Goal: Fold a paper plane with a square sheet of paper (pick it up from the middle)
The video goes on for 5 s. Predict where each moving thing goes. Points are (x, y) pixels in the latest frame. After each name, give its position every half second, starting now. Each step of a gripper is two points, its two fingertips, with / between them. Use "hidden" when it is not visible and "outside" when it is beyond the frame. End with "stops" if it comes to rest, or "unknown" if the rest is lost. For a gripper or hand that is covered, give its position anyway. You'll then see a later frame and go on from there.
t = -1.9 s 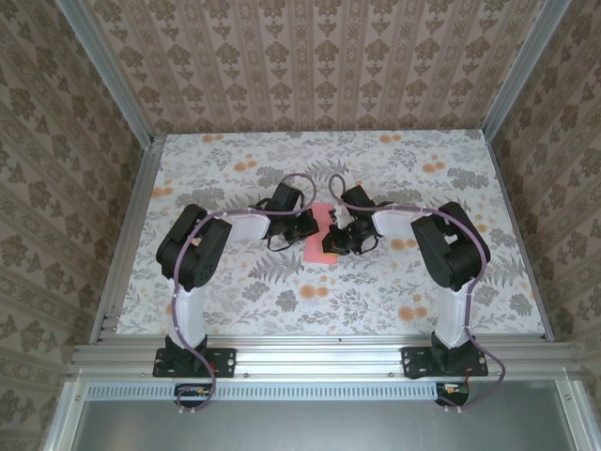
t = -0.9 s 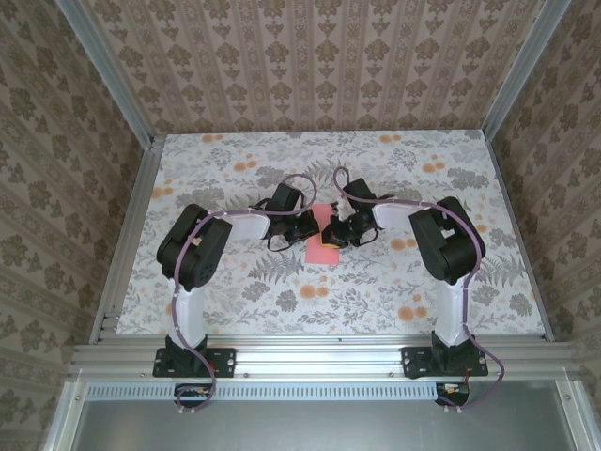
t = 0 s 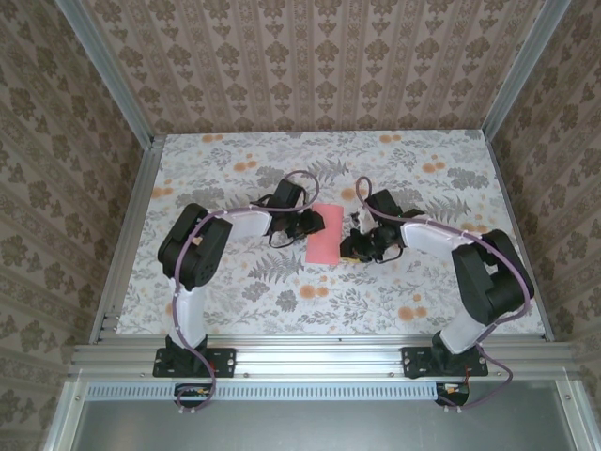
pink sheet of paper: (324, 234) (324, 234) (325, 234) (326, 233) (327, 231) (327, 232) (327, 233) (324, 231) (314, 225) (300, 218) (245, 214)
robot's left gripper: (316, 230)/(322, 228) (304, 220)/(317, 213) (308, 235)/(320, 229) (315, 241)/(326, 235) (319, 239)/(327, 233) (318, 239)/(324, 236) (318, 239)/(324, 236) (321, 236)/(328, 231) (327, 232)/(328, 231) (296, 215)/(296, 215) (257, 212)/(258, 212)
robot's right gripper: (340, 257)/(343, 258) (330, 226)/(336, 227) (335, 238)/(341, 239) (338, 236)/(343, 238) (340, 236)/(344, 238) (335, 225)/(340, 227) (336, 234)/(341, 236) (339, 234)/(343, 236) (339, 234)/(343, 236) (346, 207)/(361, 214) (359, 206)/(382, 215)

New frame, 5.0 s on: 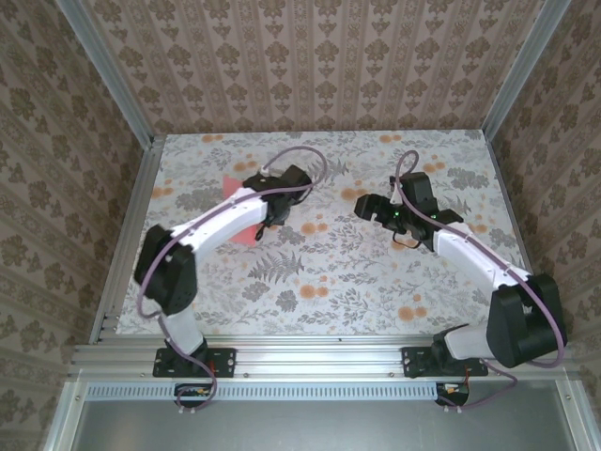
pink sheet of paper: (243, 212) (266, 231) (288, 233) (301, 234) (301, 234) (301, 234) (302, 235) (304, 239) (304, 240) (304, 241) (304, 247)
robot's left gripper: (256, 210)/(256, 210) (287, 231)/(289, 232) (309, 236)/(323, 240) (295, 211)/(317, 205) (278, 234)/(293, 225) (284, 235)/(294, 229) (287, 232)/(294, 229) (293, 234)/(298, 231) (294, 238)/(297, 236) (293, 237)/(299, 234) (296, 227)/(302, 225)
robot's right gripper: (358, 207)/(380, 216) (372, 202)/(395, 213) (375, 205)/(397, 217) (343, 224)/(363, 234) (311, 244)/(327, 252) (306, 249)/(322, 257) (310, 259)/(315, 262) (314, 262)/(314, 262) (315, 261)/(320, 263) (318, 261)/(318, 261) (324, 269)/(324, 269)

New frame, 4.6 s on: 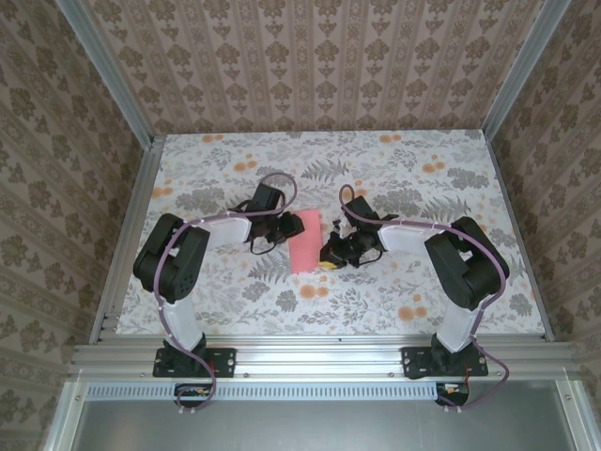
robot's right gripper: (319, 263)/(320, 263) (322, 267)/(323, 267) (321, 263)/(321, 263) (316, 260)/(317, 260) (301, 249)/(301, 249) (300, 251)/(300, 251) stops

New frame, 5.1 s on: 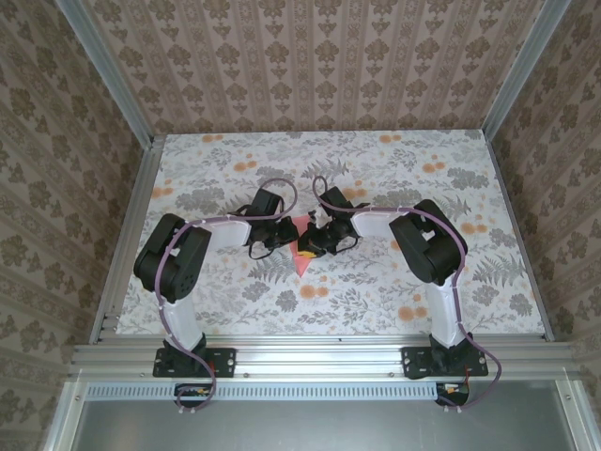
robot's left gripper: (294, 238)/(296, 237) (294, 238)/(296, 237) (292, 236)/(294, 235) (278, 225)/(281, 223) (291, 245)/(292, 244) (293, 250)/(293, 250) stops
robot's right gripper: (297, 253)/(299, 254) (297, 253)/(299, 254) (295, 252)/(299, 254) (297, 251)/(299, 253) (299, 253)/(299, 253) (300, 253)/(300, 253) (301, 258)/(301, 258) (298, 264)/(298, 264) (297, 267)/(298, 267) (299, 270)/(301, 271) (300, 270)/(303, 270)

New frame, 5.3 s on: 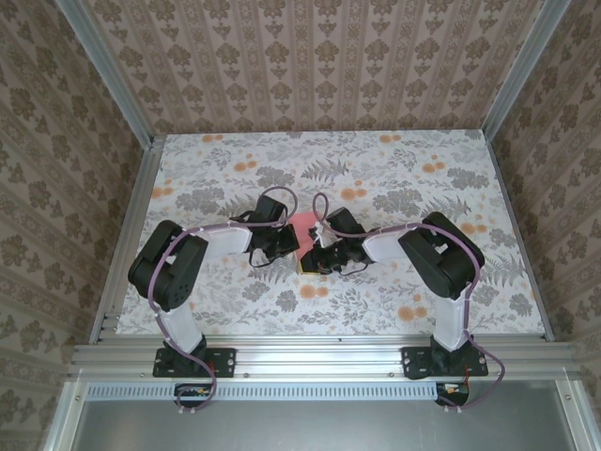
robot's left gripper: (295, 248)/(295, 248) (295, 248)/(296, 248) (294, 248)/(296, 246) (283, 236)/(288, 233) (281, 244)/(285, 241) (285, 233)/(290, 231) (294, 230)/(297, 228) stops
robot's right gripper: (299, 271)/(302, 271) (298, 270)/(300, 271) (299, 270)/(301, 270) (300, 270)/(303, 270) (300, 268)/(303, 269) (300, 251)/(305, 252) (316, 250)/(321, 251) (308, 253)/(311, 253) (304, 251)/(307, 252) stops

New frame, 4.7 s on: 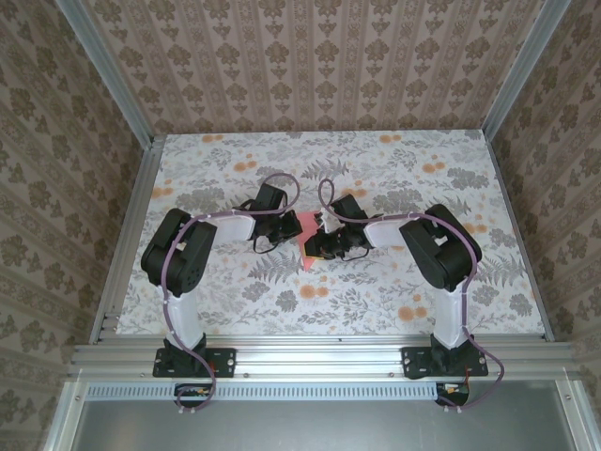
robot's left gripper: (298, 232)/(299, 231) (299, 232)/(300, 231) (294, 226)/(300, 224) (296, 254)/(298, 253) (304, 262)/(304, 262) stops
robot's right gripper: (303, 255)/(306, 255) (302, 254)/(305, 255) (305, 255)/(306, 255) (306, 254)/(307, 255) (306, 253)/(307, 254) (306, 244)/(308, 246) (311, 253)/(313, 254) (311, 253)/(313, 254) (323, 237)/(324, 237) (320, 229)/(322, 229) (315, 248)/(316, 248)

